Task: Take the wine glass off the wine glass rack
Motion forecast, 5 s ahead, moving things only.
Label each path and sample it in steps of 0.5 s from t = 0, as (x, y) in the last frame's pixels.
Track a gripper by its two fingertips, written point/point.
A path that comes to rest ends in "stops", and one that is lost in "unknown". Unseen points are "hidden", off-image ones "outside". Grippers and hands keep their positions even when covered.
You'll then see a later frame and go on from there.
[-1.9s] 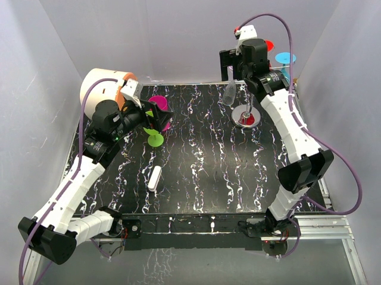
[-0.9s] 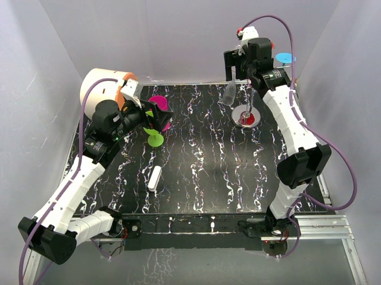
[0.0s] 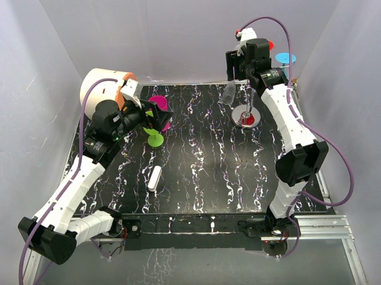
clear champagne flute: (230, 87) (228, 85) (225, 80) (225, 76) (230, 73) (232, 79) (234, 87) (215, 97) (191, 118) (185, 122) (183, 125)
robot's left gripper: (153, 104)/(172, 112) (154, 104)/(172, 112) (154, 104)/(172, 112) (154, 104)/(172, 112) (154, 104)/(172, 112) (154, 104)/(172, 112) (154, 104)/(173, 112) (163, 123)/(178, 123) (169, 135)/(172, 125) (168, 132)/(167, 124) (170, 132)/(169, 129)
robot's right gripper: (229, 71)/(242, 68) (228, 68)/(242, 66) (226, 63)/(240, 61) (227, 58)/(241, 57) (232, 55)/(246, 54) (237, 55)/(252, 55) (242, 63)/(257, 64) (228, 75)/(241, 76) (212, 95)/(219, 97) (209, 98)/(213, 101) (209, 103)/(212, 107)

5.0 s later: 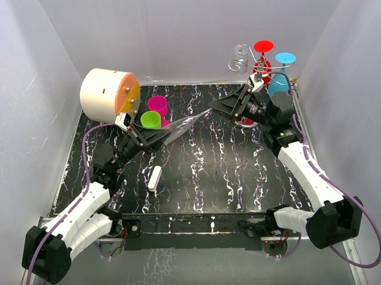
clear champagne flute: (183, 125) (174, 127) (164, 129) (155, 131) (144, 134) (134, 137) stops
robot's left gripper: (170, 131)/(169, 129) (169, 133)/(169, 133) (162, 135)/(162, 135) (142, 147)/(143, 146) (135, 145)/(136, 145) (139, 136)/(140, 136) (134, 134)/(142, 133) (126, 119)/(144, 118) (134, 100)/(155, 101) (150, 88)/(170, 96) (160, 103)/(178, 115)
robot's right gripper: (209, 103)/(212, 107) (211, 108)/(218, 113) (227, 110)/(244, 114) (235, 113)/(255, 115) (238, 115)/(258, 117) (242, 116)/(264, 117) (242, 116)/(264, 117) (247, 115)/(271, 116) (258, 107)/(285, 109) (270, 86)/(299, 91) (279, 63)/(304, 74)

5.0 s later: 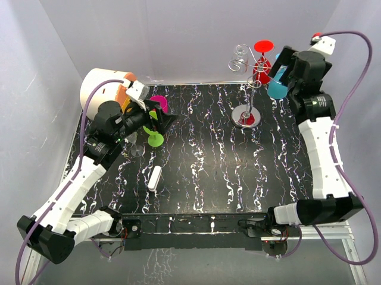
blue wine glass: (281, 78) (281, 78) (281, 78) (280, 78) (279, 78) (280, 76) (290, 72) (289, 71) (291, 72) (284, 70) (282, 70)
robot's left gripper: (160, 103)/(178, 115) (165, 105)/(182, 117) (165, 105)/(182, 117) (165, 105)/(183, 117) stops
robot's right gripper: (277, 65)/(303, 76) (303, 52)/(314, 66) (296, 56)/(304, 70) (294, 52)/(299, 61) (292, 54)/(294, 59) (293, 55)/(294, 56) (297, 48)/(297, 49) (296, 47)/(296, 48) (302, 49)/(303, 50) (295, 47)/(295, 48) (287, 50)/(287, 51)

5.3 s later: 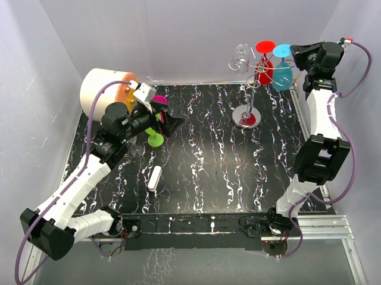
blue wine glass: (283, 69) (293, 70) (307, 86) (274, 110) (236, 126) (215, 125) (201, 119) (194, 120) (189, 127) (176, 131) (177, 136)
robot's left gripper: (168, 106)/(185, 118) (168, 106)/(185, 118) (168, 106)/(185, 118) (172, 110)/(189, 121) (171, 134)/(183, 133) (188, 134)/(186, 125) (186, 127)/(179, 122) (181, 124)/(178, 123) (175, 130)/(174, 130) (170, 130)/(170, 130) (184, 139)/(184, 139)
robot's right gripper: (293, 47)/(293, 48) (309, 43)/(309, 44) (325, 63)/(325, 64) (295, 87)/(296, 87) (243, 109)/(243, 110) (226, 99)/(225, 100) (221, 94)/(221, 95) (217, 94)/(216, 95) (226, 100)/(215, 112) (232, 109)/(244, 117) (241, 120)/(260, 125)

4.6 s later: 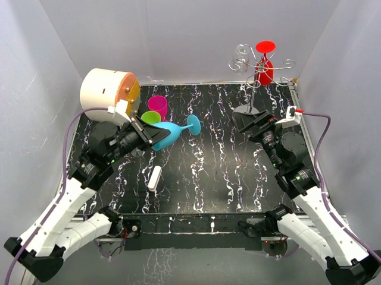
blue wine glass: (172, 132) (178, 138) (174, 132) (173, 130) stops
robot's left gripper: (170, 131)/(170, 131) (185, 138)/(185, 138) (182, 131)/(183, 131) (176, 127)/(181, 128) (174, 118)/(187, 121) (162, 104)/(183, 112) (163, 109)/(182, 115) stops
robot's right gripper: (234, 112)/(248, 119) (242, 120)/(261, 126) (246, 120)/(267, 125) (248, 121)/(270, 126) (254, 116)/(278, 120) (256, 96)/(283, 101) (243, 72)/(271, 77) (229, 58)/(255, 61) (233, 47)/(258, 50) (234, 49)/(256, 51) (233, 48)/(252, 49)

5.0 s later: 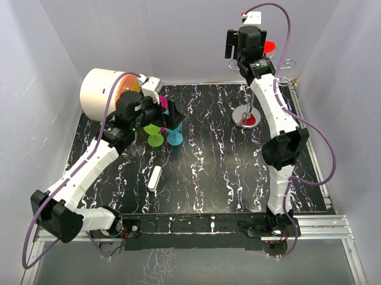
robot's right gripper: (233, 48)/(253, 49) (233, 49)/(252, 49) (236, 47)/(253, 47) (236, 47)/(251, 47) (237, 47)/(250, 47) (235, 46)/(248, 47) (235, 42)/(249, 43) (239, 40)/(252, 42) (239, 41)/(253, 42) (239, 39)/(252, 40) (244, 37)/(257, 39)

